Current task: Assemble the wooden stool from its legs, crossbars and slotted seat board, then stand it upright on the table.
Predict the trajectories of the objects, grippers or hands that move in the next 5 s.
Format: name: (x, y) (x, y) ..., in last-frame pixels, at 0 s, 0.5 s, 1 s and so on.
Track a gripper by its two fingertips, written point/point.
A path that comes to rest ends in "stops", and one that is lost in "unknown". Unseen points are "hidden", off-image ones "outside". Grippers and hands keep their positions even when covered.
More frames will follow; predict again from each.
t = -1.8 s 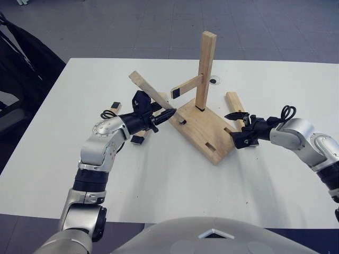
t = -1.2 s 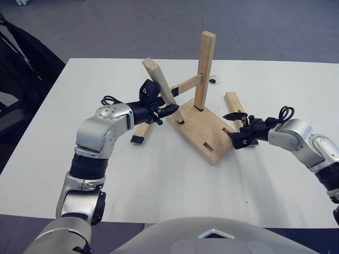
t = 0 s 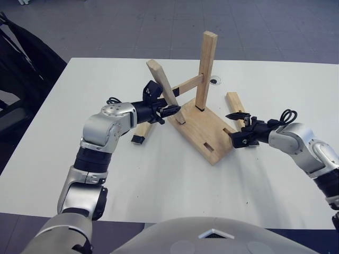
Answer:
wooden stool leg: (165, 90) (167, 89) (167, 89) (164, 89) (165, 89) (166, 89) (166, 90) (166, 90) (167, 91) (166, 92) (175, 87)
wooden stool leg: (206, 70) (208, 69) (208, 69) (206, 69) (206, 69) (206, 68) (207, 69) (209, 71) (211, 72) (211, 72) (218, 69)
wooden crossbar with black ends: (188, 86) (189, 85) (189, 84) (187, 85) (187, 86) (187, 87) (188, 88) (189, 89) (190, 90) (190, 90) (197, 86)
left gripper: (172, 99)/(181, 107) (173, 98)/(182, 107) (173, 98)/(182, 107) (171, 98)/(179, 107) (171, 98)/(180, 107) (172, 98)/(180, 106) (172, 98)/(180, 107) (172, 99)/(181, 108) (173, 100)/(181, 110) (172, 101)/(181, 110) (179, 96)/(188, 105)
right gripper: (229, 134)/(226, 116) (244, 66)/(258, 52) (213, 55)/(216, 48) (231, 4)/(236, 1) (211, 33)/(215, 30) (190, 62)/(193, 59) (196, 68)/(198, 66) (208, 69)/(210, 67) (220, 70)/(221, 68) (216, 68)/(219, 63) (239, 82)/(242, 80)

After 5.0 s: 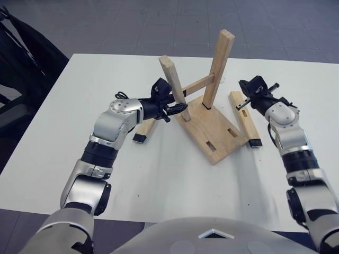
slotted wooden seat board: (209, 129) (201, 110) (202, 115) (197, 121) (188, 125) (188, 125) (189, 127) stops
wooden stool leg: (175, 87) (171, 61) (169, 70) (169, 72) (169, 67) (169, 67) (170, 71) stops
wooden stool leg: (218, 69) (220, 48) (214, 54) (214, 63) (220, 71) (220, 70) (220, 72) stops
wooden crossbar with black ends: (197, 86) (196, 63) (193, 70) (192, 75) (194, 77) (194, 77) (194, 80) stops
wooden crossbar with black ends: hidden hidden hidden (109, 115) (109, 115) hidden hidden hidden hidden (111, 113) (130, 105)
wooden stool leg: (151, 117) (149, 117) (149, 117) (145, 116) (139, 114) stops
left gripper: (179, 96)/(188, 105) (174, 71)/(182, 85) (168, 98)/(176, 110) (150, 102)/(161, 110) outside outside (175, 8)/(181, 9) (154, 41)/(161, 42) (128, 82)/(137, 83) (102, 123)/(113, 124) (119, 115)/(126, 119)
right gripper: (239, 82)/(242, 80) (237, 83)/(240, 81) (229, 101)/(232, 99) (223, 116)/(225, 114) (219, 122)/(221, 119) (216, 121)/(218, 119) (214, 121)/(216, 119) (222, 118)/(225, 116) (233, 115)/(237, 112) (243, 111)/(248, 109) (222, 108)/(226, 106)

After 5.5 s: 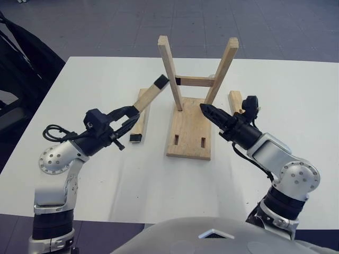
wooden crossbar with black ends: (148, 96) (166, 92) (183, 88) (201, 84) (245, 95) (267, 91) (261, 88) (254, 93) (256, 98) (264, 93) (263, 95)
left gripper: (136, 107)/(139, 114) (147, 102)/(153, 112) (158, 98)/(167, 109) (169, 93)/(181, 107) (149, 107)/(161, 118) (141, 114)/(153, 124) (141, 115)/(153, 124) (142, 114)/(154, 124) (142, 114)/(154, 124) stops
right gripper: (200, 105)/(204, 104) (202, 92)/(206, 92) (204, 80)/(209, 80) (206, 67)/(211, 68) (248, 83)/(254, 83) (269, 80)/(275, 80) (263, 77)/(269, 77) (257, 82)/(262, 82) (259, 86)/(265, 87) (269, 81)/(274, 82) (266, 83)/(272, 84)

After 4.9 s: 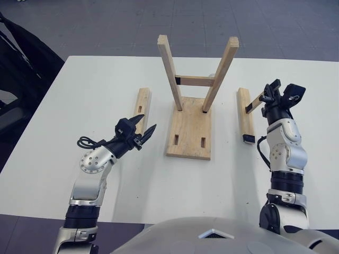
wooden crossbar with black ends: (263, 96) (263, 87) (261, 90) (260, 92) (257, 95) (252, 98) (253, 110) (269, 103) (232, 116) (196, 122) (183, 106)
left gripper: (145, 114)/(157, 124) (145, 116)/(157, 125) (145, 116)/(157, 126) (146, 117)/(158, 127) (146, 117)/(158, 127) (146, 117)/(158, 127) (145, 118)/(158, 127) (141, 84)/(155, 94) (159, 89)/(169, 98) (170, 104)/(176, 110) (165, 108)/(172, 113)
right gripper: (266, 85)/(272, 86) (266, 76)/(272, 76) (265, 79)/(271, 79) (264, 81)/(270, 82) (259, 84)/(265, 84) (253, 89)/(258, 88) (251, 113)/(257, 112) (266, 111)/(274, 109) (232, 124)/(240, 121) (197, 126)/(203, 121) (182, 104)/(188, 99)

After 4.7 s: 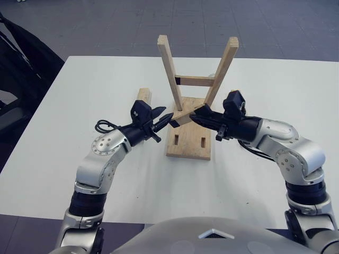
wooden crossbar with black ends: (190, 116) (179, 100) (190, 111) (175, 107) (214, 102) (253, 96) (261, 91) (258, 91) (250, 97) (248, 98) (247, 96)
left gripper: (166, 107)/(174, 113) (164, 108)/(170, 113) (146, 103)/(154, 107) (162, 100)/(169, 107) (156, 102)/(164, 109) (151, 105)/(159, 110) (151, 107)/(159, 112) (152, 109)/(160, 113) stops
right gripper: (189, 116)/(195, 111) (177, 96)/(183, 92) (188, 108)/(193, 104) (170, 103)/(175, 99) (211, 96)/(217, 94) (251, 89)/(258, 88) (261, 83)/(267, 83) (258, 83)/(265, 83) (249, 91)/(256, 90) (246, 92)/(254, 91) (244, 92)/(253, 91)

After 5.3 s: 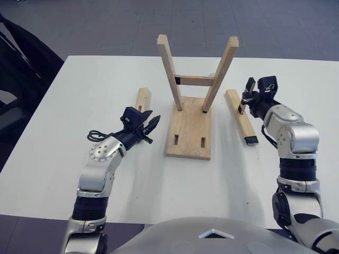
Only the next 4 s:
wooden crossbar with black ends: (246, 96) (247, 96) (247, 96) (246, 96) (242, 100) (235, 108) (233, 108) (238, 108) (248, 104)
wooden stool leg: (242, 117) (242, 117) (242, 117) (242, 117) (238, 121) (231, 128) (230, 129) (231, 129) (243, 124)
left gripper: (153, 111)/(160, 115) (154, 115)/(161, 119) (155, 117)/(162, 121) (155, 118)/(163, 122) (155, 119)/(163, 122) (155, 118)/(163, 123) (153, 118)/(161, 122) stops
right gripper: (243, 94)/(254, 92) (252, 68)/(259, 66) (251, 53)/(256, 50) (244, 54)/(248, 52) (252, 60)/(256, 59) (258, 81)/(264, 80) (228, 135)/(241, 132) (227, 147)/(242, 144) (241, 141)/(255, 140)

